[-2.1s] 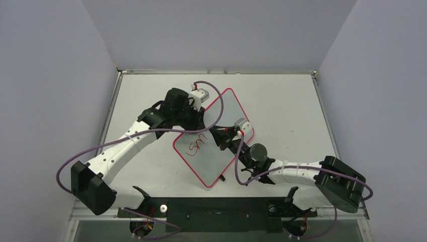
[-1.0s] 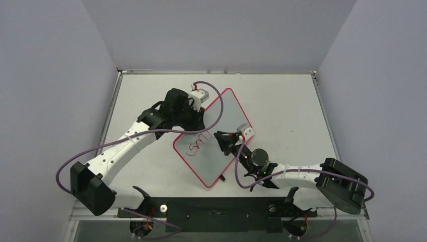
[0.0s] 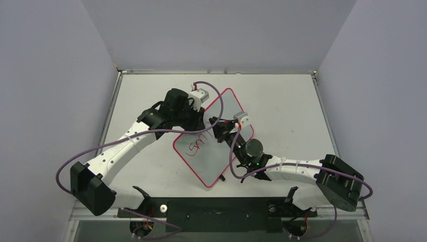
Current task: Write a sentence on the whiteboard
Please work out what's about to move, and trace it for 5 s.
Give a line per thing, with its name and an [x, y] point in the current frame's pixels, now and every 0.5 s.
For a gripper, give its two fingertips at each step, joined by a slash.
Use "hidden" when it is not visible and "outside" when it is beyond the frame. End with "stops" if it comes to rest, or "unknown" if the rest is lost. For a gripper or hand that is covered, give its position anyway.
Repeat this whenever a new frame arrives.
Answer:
robot's right gripper: [210, 118]/[212, 117] [209, 119]/[211, 118] [208, 119]/[210, 118] [215, 118]/[217, 117] [212, 117]/[214, 116] [210, 111]/[213, 110] [212, 116]/[214, 115] [217, 124]/[219, 123] [219, 123]/[221, 123] [219, 119]/[221, 118] [219, 117]/[221, 116]

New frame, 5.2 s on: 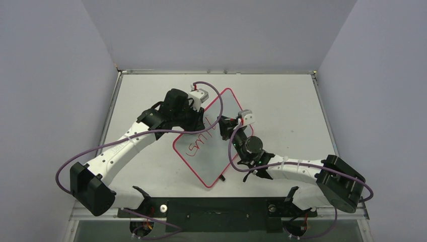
red marker pen: [226, 120] [230, 115] [225, 117] [221, 119] [225, 122] [229, 121] [233, 118] [237, 117] [240, 116] [238, 124] [230, 139]
robot's right gripper: [219, 116]/[221, 115] [223, 111]/[225, 110] [218, 111]/[220, 110] [214, 115]/[216, 114] [217, 118]/[219, 118] [222, 117]/[225, 117] [228, 115]/[231, 115] [230, 111]/[232, 110] [231, 114]/[233, 113] [231, 119]/[233, 118] [219, 138]/[221, 136]

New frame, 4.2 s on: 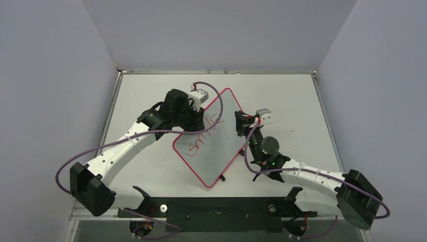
red marker pen: [243, 116] [234, 131] [226, 146] [218, 153] [215, 154] [213, 153] [211, 155] [209, 158] stops
robot's right gripper: [236, 111]/[238, 111] [223, 131]/[225, 130] [214, 143]/[216, 141] [207, 152]/[208, 150] [204, 152]/[205, 150] [202, 152]/[204, 150] [200, 152]/[202, 150] [198, 156]/[200, 154] [200, 155]/[201, 153] [201, 155]/[203, 153] [200, 158]/[202, 156]

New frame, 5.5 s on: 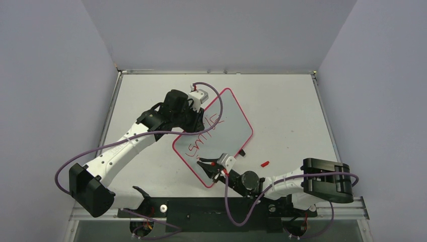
red marker pen: [207, 163] [210, 154] [210, 154] [212, 150] [213, 148] [211, 147] [209, 147] [211, 150] [212, 154] [213, 155] [213, 150]
robot's right gripper: [197, 161]/[199, 158] [200, 150]/[202, 148] [201, 151]/[202, 149] [203, 147]/[205, 145] [207, 144]/[209, 142] [203, 144]/[205, 142] [201, 144]/[203, 142] [202, 147]/[204, 145] [205, 152]/[207, 150] [207, 153]/[209, 151] [205, 145]/[207, 143]

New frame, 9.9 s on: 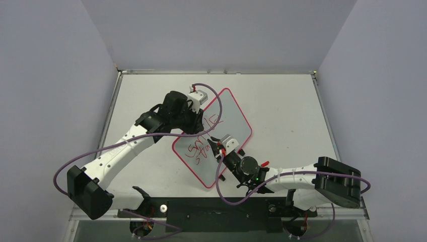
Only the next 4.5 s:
red marker pen: [214, 142] [216, 143] [218, 144] [217, 139] [217, 138] [218, 141] [219, 148] [220, 147] [229, 150] [233, 159]
robot's right gripper: [208, 138]/[210, 136] [210, 140]/[212, 138] [212, 140]/[214, 138] [211, 132]/[213, 131] [211, 132]/[213, 131] [214, 137]/[216, 136] [213, 145]/[215, 143] [213, 144]/[215, 142] [222, 146]/[224, 144] [223, 157]/[224, 155]

